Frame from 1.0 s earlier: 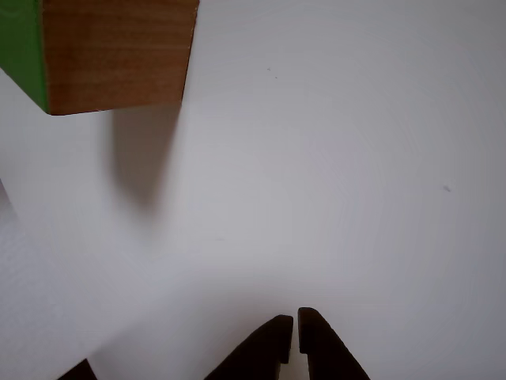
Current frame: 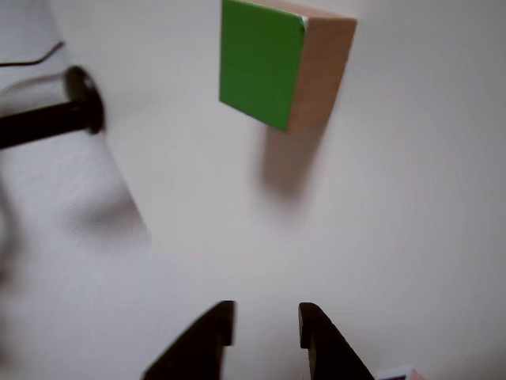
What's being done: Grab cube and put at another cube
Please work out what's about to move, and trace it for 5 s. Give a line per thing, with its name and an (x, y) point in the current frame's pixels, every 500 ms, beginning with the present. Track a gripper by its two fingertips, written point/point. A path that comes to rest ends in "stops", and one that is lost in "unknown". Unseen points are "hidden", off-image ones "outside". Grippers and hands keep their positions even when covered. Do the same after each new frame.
wooden cube with green top: (286, 62) (262, 148) (236, 214) (186, 265) (211, 309) (220, 321) (220, 321) (220, 320) (220, 320) (219, 320) (215, 318)
black gripper: (228, 302)/(307, 303) (140, 309)/(307, 303) (81, 315)/(307, 302) (79, 315)/(307, 303) (89, 316)/(307, 303) (128, 315)/(308, 303) (128, 316)/(308, 304) (128, 315)/(308, 303) (128, 315)/(308, 303) (128, 315)/(308, 303) (82, 320)/(308, 303)

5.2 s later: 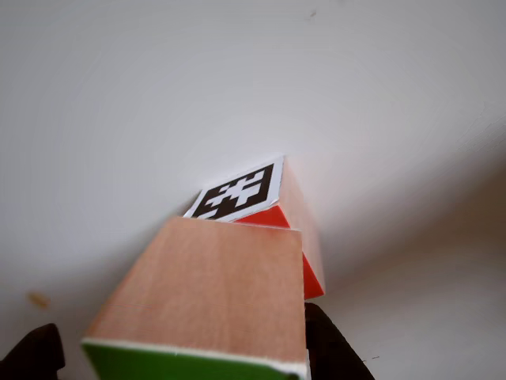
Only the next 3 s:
wooden cube with green top: (212, 317) (236, 256) (413, 329) (408, 371) hidden hidden hidden
black gripper: (51, 324)/(308, 303) (0, 356)/(307, 303) (2, 343)/(307, 305) (56, 326)/(306, 306) (140, 320)/(306, 307) (230, 317)/(305, 308) (285, 316)/(305, 309)

